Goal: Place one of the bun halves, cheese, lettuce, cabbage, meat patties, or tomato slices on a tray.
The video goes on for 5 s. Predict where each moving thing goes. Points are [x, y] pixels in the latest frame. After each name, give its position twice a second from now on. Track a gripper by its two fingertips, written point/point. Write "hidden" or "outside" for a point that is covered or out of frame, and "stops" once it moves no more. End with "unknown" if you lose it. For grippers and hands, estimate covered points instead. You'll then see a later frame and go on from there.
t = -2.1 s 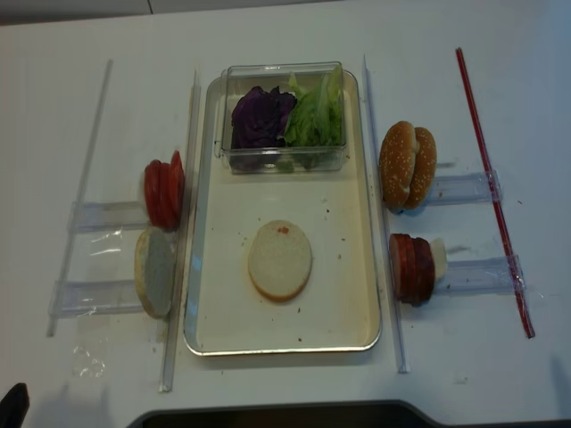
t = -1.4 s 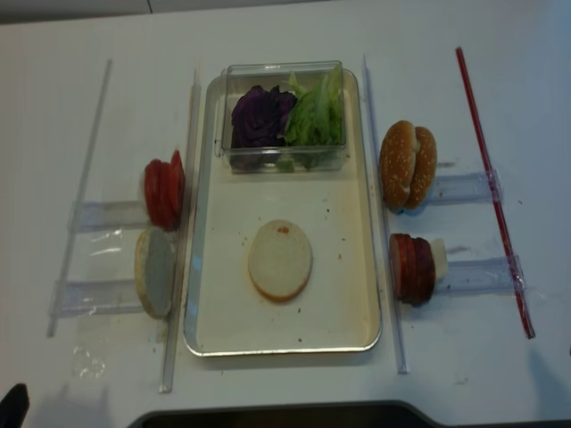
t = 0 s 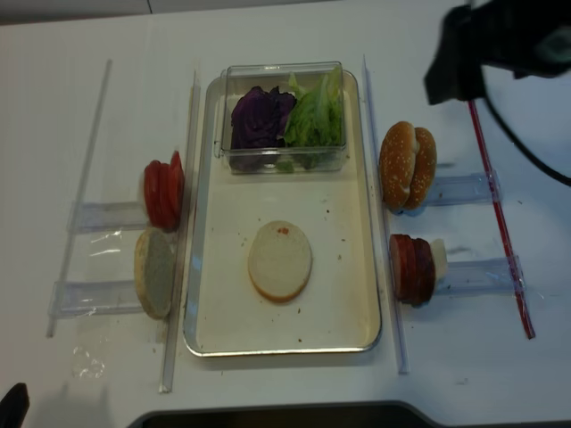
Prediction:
green lettuce leaf: [315, 111] [315, 111] [315, 111] [315, 111] [315, 111] [315, 111] [315, 111] [316, 113] [315, 111] [313, 100] [307, 86]
right gripper: [430, 102]/[517, 78] [332, 97]/[410, 83] [304, 98]/[377, 90] [288, 96]/[355, 95] [272, 95]/[334, 101] [280, 104]/[337, 109] [290, 115]/[332, 120] [303, 118]/[322, 120] [308, 112]/[316, 113] [307, 90]/[315, 91] [302, 74]/[310, 75]

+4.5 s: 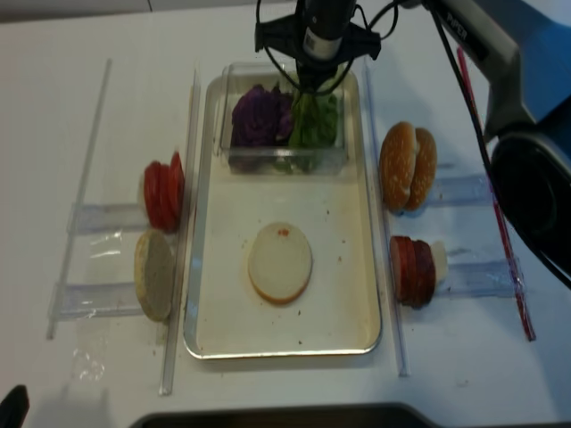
green lettuce leaf: [313, 101] [307, 87] [300, 73] [298, 131] [297, 211] [289, 254] [283, 262] stops
right gripper: [307, 91]/[315, 92] [302, 74]/[310, 76] [297, 58]/[305, 59] [294, 113]/[302, 115] [291, 192]/[299, 194] [281, 241]/[289, 242] [271, 252]/[286, 254] [259, 239]/[288, 237] [246, 221]/[290, 213] [276, 172]/[329, 164] [352, 100]/[408, 95]

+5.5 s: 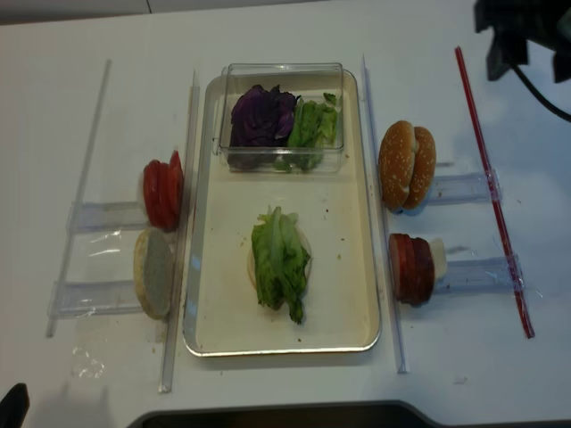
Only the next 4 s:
right gripper: [492, 79]/[558, 82] [541, 164]/[569, 171] outside outside outside outside outside outside outside

